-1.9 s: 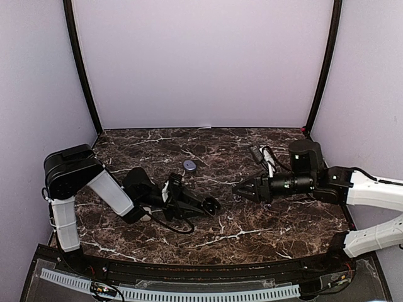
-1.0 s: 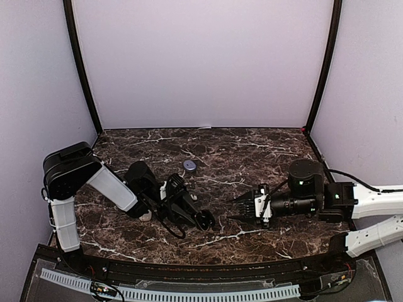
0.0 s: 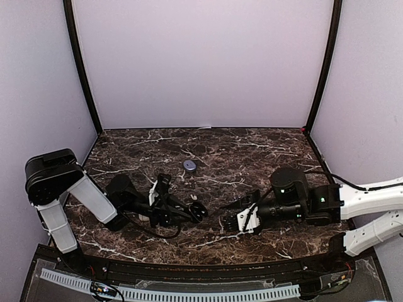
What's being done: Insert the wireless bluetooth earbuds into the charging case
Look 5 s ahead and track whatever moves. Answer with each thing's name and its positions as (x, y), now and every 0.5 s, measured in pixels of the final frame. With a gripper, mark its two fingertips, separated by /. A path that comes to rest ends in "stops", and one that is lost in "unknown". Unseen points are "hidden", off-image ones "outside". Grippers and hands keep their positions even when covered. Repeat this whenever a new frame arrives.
black earbud charging case: (198, 211) (200, 206) (202, 208) (202, 209) (201, 209) (200, 209) (196, 208) (192, 207) (188, 211) stops
robot's left gripper: (193, 212)/(191, 217) (195, 206)/(194, 212) (196, 208)/(194, 213) (196, 209)/(195, 214) (196, 213)/(195, 217) (195, 208)/(193, 212) (194, 206)/(192, 210) (189, 207)/(188, 211) (184, 211)/(182, 217) (184, 208)/(183, 215) (183, 207)/(182, 214)
robot's right gripper: (222, 221)/(220, 209) (212, 216)/(210, 205) (209, 213)/(206, 203) (202, 211)/(199, 201) (201, 209)/(199, 205) (202, 204)/(201, 201) (208, 204)/(206, 200) (209, 205)/(208, 201) (206, 210)/(205, 205) (200, 213)/(200, 209) (201, 214)/(201, 209)

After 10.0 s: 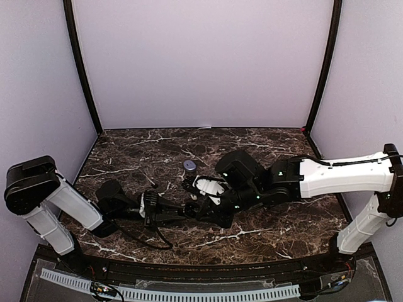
robot's right gripper: (197, 218)/(198, 215) (196, 222)/(201, 210) (202, 223)/(208, 206) (206, 222)/(213, 205) (218, 213)/(224, 198) (225, 203)/(226, 202) (207, 215)/(207, 214) (200, 220)/(200, 219) (200, 219)/(200, 219) stops

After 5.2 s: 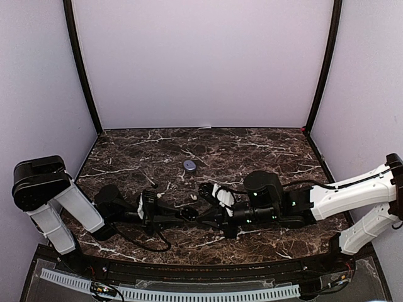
black earbud charging case: (189, 214) (189, 214) (189, 214) (189, 214) (189, 215) (189, 216) (188, 218) (188, 219) (189, 221) stops
robot's left gripper: (184, 212)/(183, 219) (184, 212)/(183, 219) (184, 212)/(183, 219) (183, 213)/(183, 220) (184, 214)/(183, 220) (185, 215)/(184, 221) (185, 217)/(183, 224) (185, 216)/(183, 223) (185, 219)/(182, 226) stops
robot's right gripper: (197, 221)/(197, 221) (193, 220)/(194, 220) (196, 216)/(196, 216) (204, 211)/(204, 210) (201, 209)/(201, 209) (195, 208)/(195, 208) (198, 204)/(198, 203) (192, 218)/(192, 218) (192, 214)/(192, 214) (200, 215)/(200, 214) (200, 243)/(199, 229)

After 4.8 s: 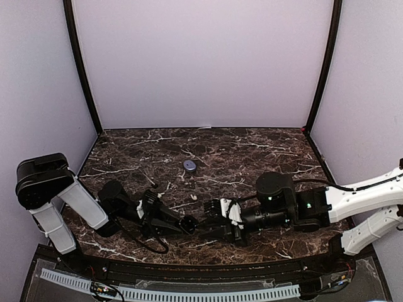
robot's right gripper: (200, 236)/(199, 225) (200, 241)/(196, 228) (198, 237)/(194, 225) (198, 231)/(195, 220) (196, 229)/(192, 218) (193, 228)/(190, 219) (195, 227)/(191, 219) (195, 225)/(192, 220) (195, 226)/(193, 222) (197, 224)/(195, 220) (202, 222)/(201, 218)

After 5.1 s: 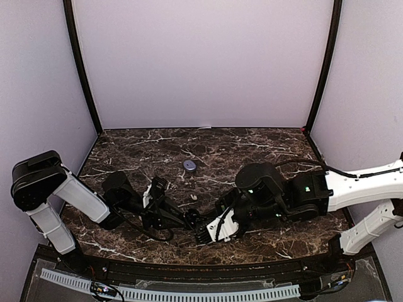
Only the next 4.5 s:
robot's right gripper: (205, 219)/(203, 216) (204, 217)/(203, 213) (200, 216)/(198, 213) (200, 216)/(198, 212) (198, 215)/(197, 211) (198, 215)/(197, 211) (197, 215)/(196, 212) (195, 217)/(193, 214) (193, 221)/(188, 209) (196, 227)/(187, 205)

